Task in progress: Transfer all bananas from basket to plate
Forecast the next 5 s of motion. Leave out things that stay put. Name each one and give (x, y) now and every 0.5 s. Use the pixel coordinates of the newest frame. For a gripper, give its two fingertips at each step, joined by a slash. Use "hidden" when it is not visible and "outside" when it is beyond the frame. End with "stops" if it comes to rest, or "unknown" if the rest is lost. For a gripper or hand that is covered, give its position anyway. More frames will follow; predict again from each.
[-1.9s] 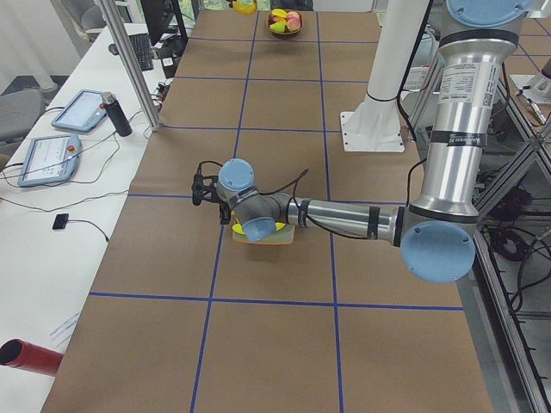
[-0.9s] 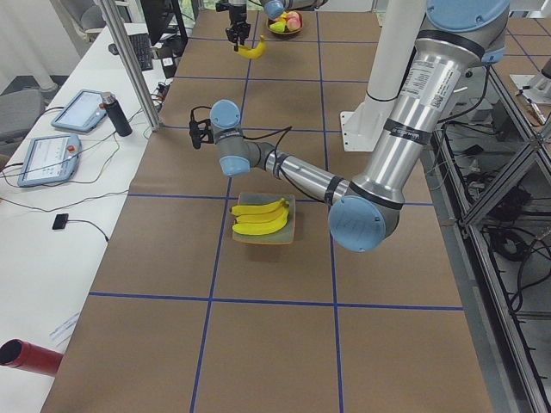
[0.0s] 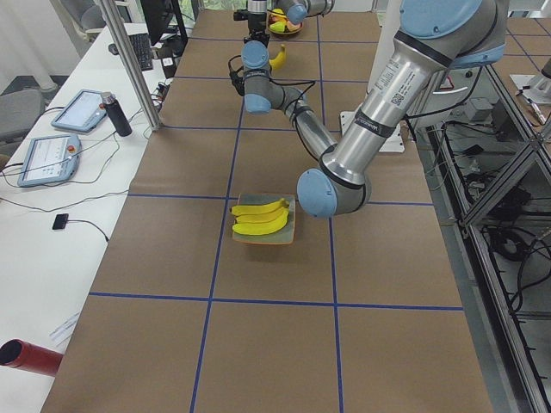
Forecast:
yellow banana: (275, 62) (277, 62) (278, 63) (279, 63) (279, 64) (278, 64) (278, 65) (275, 70) (271, 80) (266, 93) (257, 125)
robot's left gripper: (267, 97)/(258, 77) (279, 84)/(269, 64) (280, 81)/(270, 61) (283, 80)/(273, 60) (285, 79)/(276, 59) (287, 79)/(278, 60) (286, 75)/(281, 65) (287, 76)/(283, 67) (287, 78)/(282, 69) (281, 99)/(277, 90) (273, 131)/(267, 122)
robot's right gripper: (255, 64)/(261, 62) (254, 64)/(259, 64) (255, 66)/(259, 65) (256, 66)/(260, 66) (256, 67)/(260, 66) (256, 66)/(260, 66) (257, 66)/(261, 66) (256, 65)/(262, 65) (254, 62)/(263, 62) (248, 57)/(258, 57) (242, 51)/(253, 51)

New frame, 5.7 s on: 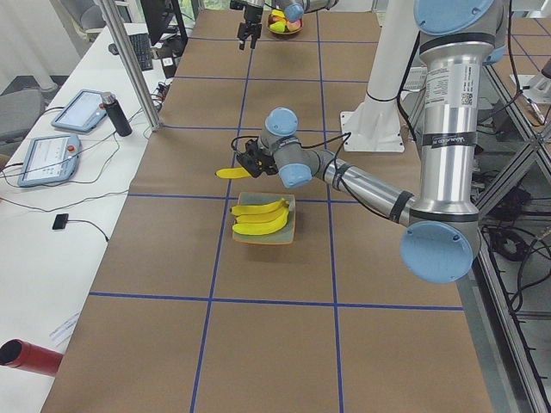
yellow banana: (243, 172) (245, 180) (247, 188) (249, 193) (249, 197) (250, 201) (254, 206) (257, 209) (262, 212) (266, 215) (269, 218)
robot's left gripper: (261, 171)/(253, 163) (260, 185)/(252, 177) (262, 192)/(256, 184) (272, 200)/(267, 190) (267, 207)/(265, 196) (260, 210)/(262, 198) (256, 216)/(260, 205) (256, 221)/(262, 212) (264, 219)/(270, 211) (266, 223)/(272, 214) (265, 228)/(273, 218)

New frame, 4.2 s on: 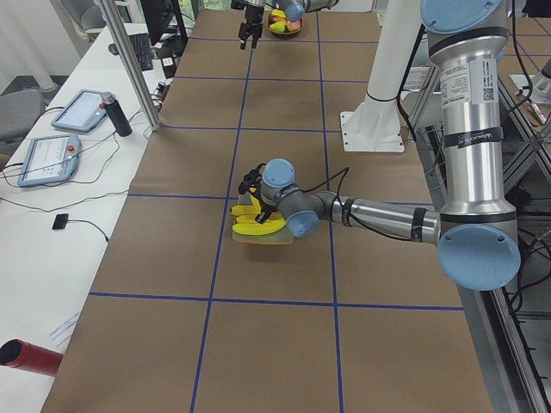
robot's left gripper: (265, 220)/(271, 212) (266, 224)/(272, 216) (263, 230)/(275, 214) (261, 227)/(276, 208) (249, 220)/(262, 199) (231, 219)/(245, 199) (213, 235)/(232, 214) (219, 267)/(234, 241) (226, 279)/(237, 250) (232, 283)/(240, 254) (237, 289)/(243, 258)
robot's right gripper: (244, 51)/(254, 50) (244, 52)/(254, 50) (244, 52)/(254, 51) (243, 50)/(253, 49) (242, 37)/(249, 34) (250, 24)/(251, 16) (262, 10)/(260, 3) (276, 6)/outside (277, 4)/outside stops

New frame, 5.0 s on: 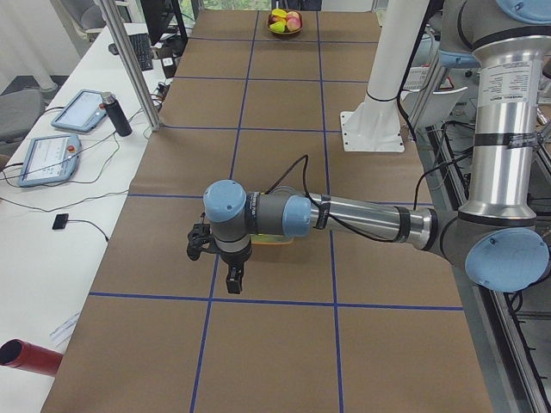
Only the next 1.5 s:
robot's left gripper: (238, 289)/(243, 258) (244, 297)/(248, 266) (247, 301)/(250, 269) (247, 301)/(250, 269)

